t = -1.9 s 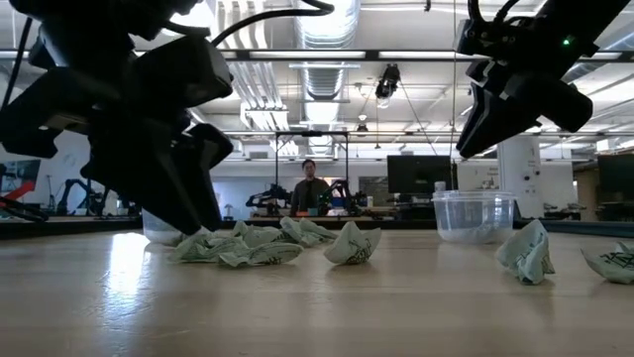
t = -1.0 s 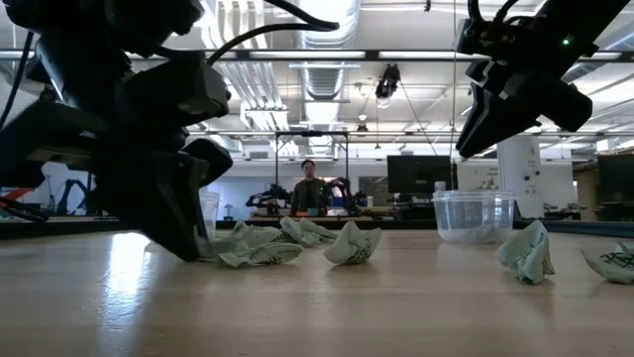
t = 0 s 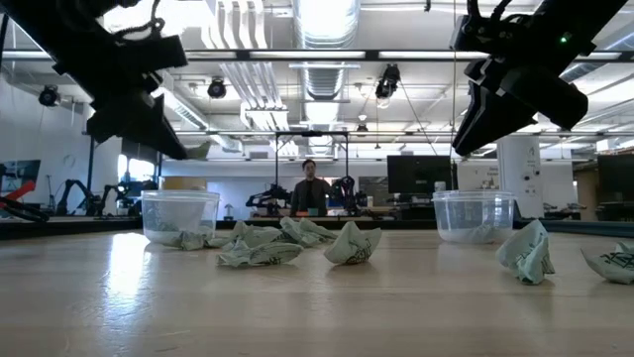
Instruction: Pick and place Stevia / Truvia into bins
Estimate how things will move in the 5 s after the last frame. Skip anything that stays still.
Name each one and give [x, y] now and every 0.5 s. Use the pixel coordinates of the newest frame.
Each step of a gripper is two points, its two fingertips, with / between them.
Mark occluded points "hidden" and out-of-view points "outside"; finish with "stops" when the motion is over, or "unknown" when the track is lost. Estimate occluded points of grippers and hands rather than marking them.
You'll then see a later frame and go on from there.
green sweetener packet: [196, 152] [188, 190] [180, 227] [178, 235] stops
green sweetener packet: [353, 245] [353, 245] [353, 245] [353, 245] [352, 245] [350, 245] [343, 225] [400, 184] [446, 173] [464, 205] [470, 224]
robot's left gripper: [183, 155]/[183, 155] [181, 168]/[181, 172] [185, 153]/[185, 160] [183, 155]/[184, 162] [183, 155]/[184, 162] [183, 156]/[184, 162] [183, 156]/[183, 162] [182, 156]/[183, 163] [182, 157]/[183, 163] [182, 157]/[183, 163] [203, 157]/[195, 159]
robot's right gripper: [458, 153]/[456, 148] [453, 150]/[450, 146] [429, 83]/[415, 89] [374, 174]/[356, 174] [366, 235]/[346, 230] [370, 243]/[358, 239] [359, 229]/[359, 229] [405, 167]/[405, 167] [466, 171]/[466, 171] [475, 178]/[475, 176] [475, 170]/[472, 163]

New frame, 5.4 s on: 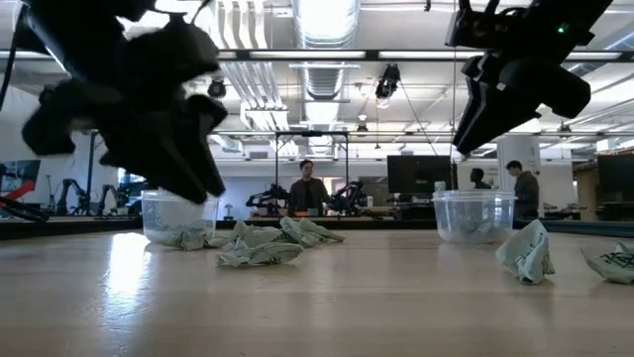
green sweetener packet: [241, 236] [241, 236] [241, 207] [242, 178] [236, 160] [202, 188] [180, 209] [178, 217] [176, 225] stops
robot's left gripper: [222, 194]/[209, 201] [247, 227]/[237, 234] [243, 234]/[238, 237] [261, 201]/[261, 201] [213, 146]/[213, 146] [192, 160]/[192, 160] [181, 168]/[181, 176] [184, 155]/[183, 167] [167, 141]/[168, 149] stops
robot's right gripper: [461, 151]/[456, 146] [459, 150]/[455, 145] [459, 150]/[455, 146] [459, 151]/[456, 147] [462, 156]/[459, 152] [460, 155]/[457, 151] [450, 149]/[446, 145] [338, 130]/[337, 131] [293, 202]/[297, 199] [290, 239]/[298, 229] [303, 239]/[304, 237]

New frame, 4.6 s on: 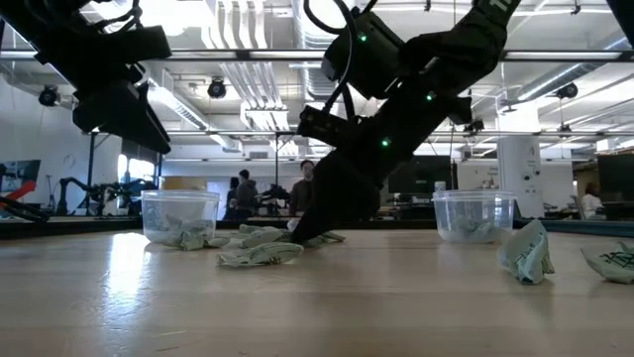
green sweetener packet: [302, 234] [308, 233] [343, 184] [432, 166] [461, 193] [473, 223] stops
green sweetener packet: [190, 240] [190, 240] [190, 240] [190, 240] [190, 240] [190, 240] [190, 240] [190, 240] [192, 240] [199, 232] [210, 203]
robot's left gripper: [167, 140]/[168, 148] [167, 140]/[168, 148] [167, 141]/[168, 149] [168, 141]/[169, 149] [168, 141]/[169, 149] [170, 148]/[169, 155] [188, 190]/[175, 198] [194, 220]/[184, 228] [192, 232]/[182, 241] [187, 236]/[186, 236] [220, 192]/[220, 192]
robot's right gripper: [293, 241]/[301, 231] [303, 233]/[303, 233] [338, 186]/[338, 186] [437, 166]/[437, 166] [468, 172]/[468, 172] [464, 165]/[464, 164] [461, 155]/[459, 154] stops

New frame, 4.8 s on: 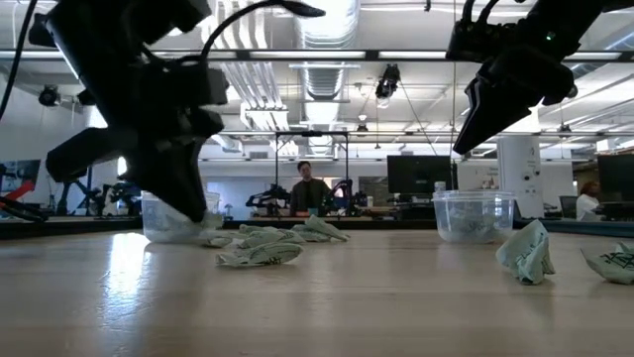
green sweetener packet: [206, 222] [216, 174] [188, 173] [180, 178] [181, 226] stops
green sweetener packet: [526, 253] [526, 253] [526, 253] [526, 253] [526, 253] [526, 253] [527, 253] [528, 254] [521, 257] [506, 253] [484, 209]
robot's left gripper: [203, 216]/[203, 216] [220, 163]/[220, 163] [172, 172]/[172, 172] [173, 171]/[173, 173] [174, 166]/[173, 178] stops
robot's right gripper: [458, 153]/[457, 152] [459, 154]/[457, 153] [459, 154]/[457, 153] [458, 154]/[456, 153] [471, 137]/[465, 140] [523, 117]/[502, 128] [565, 195]/[512, 211] [549, 246]/[498, 250] [537, 256]/[503, 256] [531, 264]/[516, 263] [479, 220]/[479, 220]

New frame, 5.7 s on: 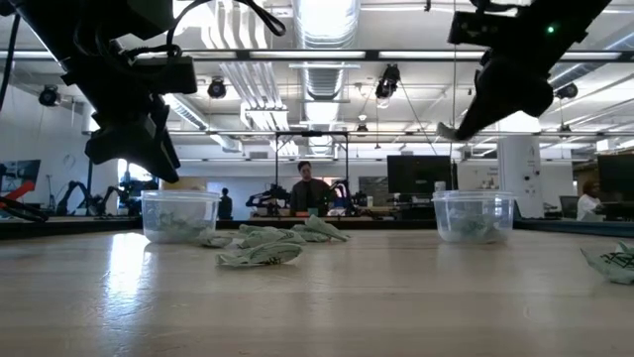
green sweetener packet: [452, 133] [462, 159] [473, 204] [474, 214] stops
green sweetener packet: [262, 239] [262, 239] [262, 239] [262, 239] [262, 239] [262, 239] [261, 239] [268, 201] [226, 174] [190, 177] [186, 194]
robot's left gripper: [177, 166]/[176, 177] [177, 166]/[176, 178] [185, 166]/[184, 177] [242, 165]/[234, 172] [258, 215]/[251, 226] [263, 236]/[257, 248] [257, 246]/[257, 247] [267, 219]/[267, 219] [225, 158]/[225, 158] [185, 172]/[185, 172] [181, 174]/[182, 178]
robot's right gripper: [460, 136]/[460, 136] [472, 157]/[472, 156] [469, 157]/[468, 150] [464, 152]/[462, 146] [462, 152]/[461, 147] stops

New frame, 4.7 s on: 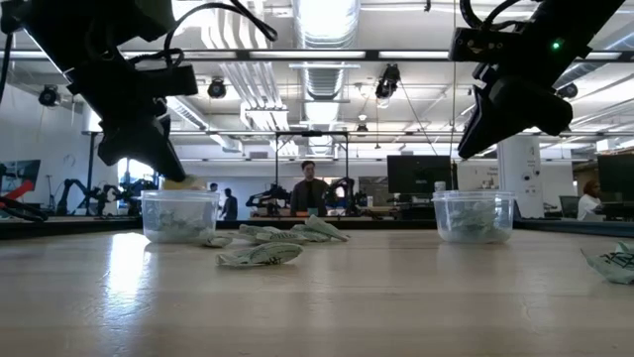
green sweetener packet: [186, 181] [186, 203] [185, 215] stops
green sweetener packet: [613, 265] [613, 265] [613, 265] [613, 265] [614, 265] [601, 262] [559, 227] [509, 186] [460, 144] [466, 171] [468, 180]
robot's right gripper: [462, 155]/[461, 152] [464, 159]/[463, 155] [502, 133]/[490, 138] [598, 170]/[563, 177] outside/[590, 261] [619, 278]/[590, 274] [515, 211]/[513, 210] [436, 95]/[436, 95] [452, 146]/[452, 146] [456, 171]/[456, 170] [457, 174]/[458, 171]

